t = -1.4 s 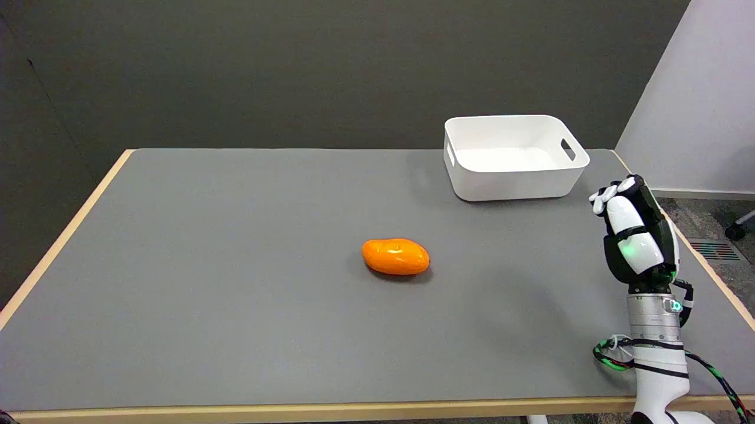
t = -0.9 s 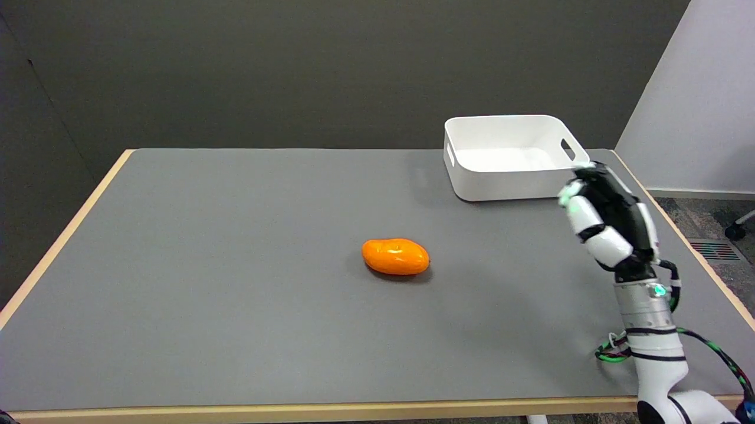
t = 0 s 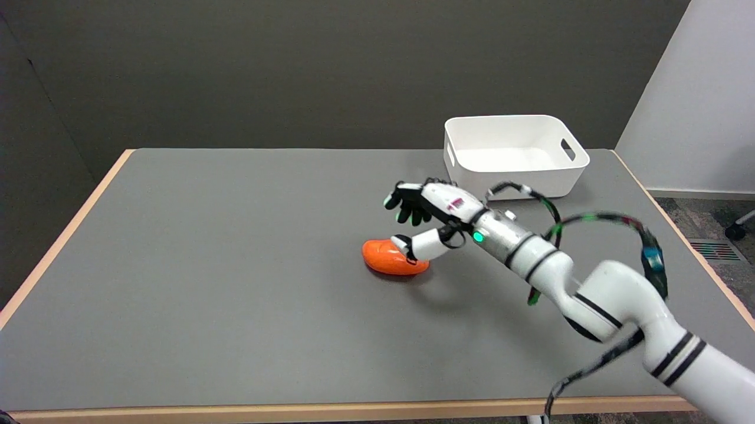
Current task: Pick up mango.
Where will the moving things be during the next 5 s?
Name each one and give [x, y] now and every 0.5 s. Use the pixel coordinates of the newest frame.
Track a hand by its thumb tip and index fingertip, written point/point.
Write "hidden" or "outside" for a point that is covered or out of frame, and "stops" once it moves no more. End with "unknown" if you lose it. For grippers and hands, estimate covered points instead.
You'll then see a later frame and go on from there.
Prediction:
orange mango: [395, 257] [395, 257] [395, 257] [395, 257] [395, 257] [395, 257] [395, 257] [395, 257] [397, 265] [398, 259] [394, 232]
five-fingered robot hand: [393, 239]/[387, 206] [407, 207]/[410, 164] [414, 228]/[421, 188] [393, 249]/[395, 213] [373, 258]/[372, 219] [363, 260]/[365, 216] [361, 267]/[368, 220] [367, 277]/[375, 232] [376, 285]/[382, 243] [380, 280]/[384, 237] [374, 253]/[381, 208]

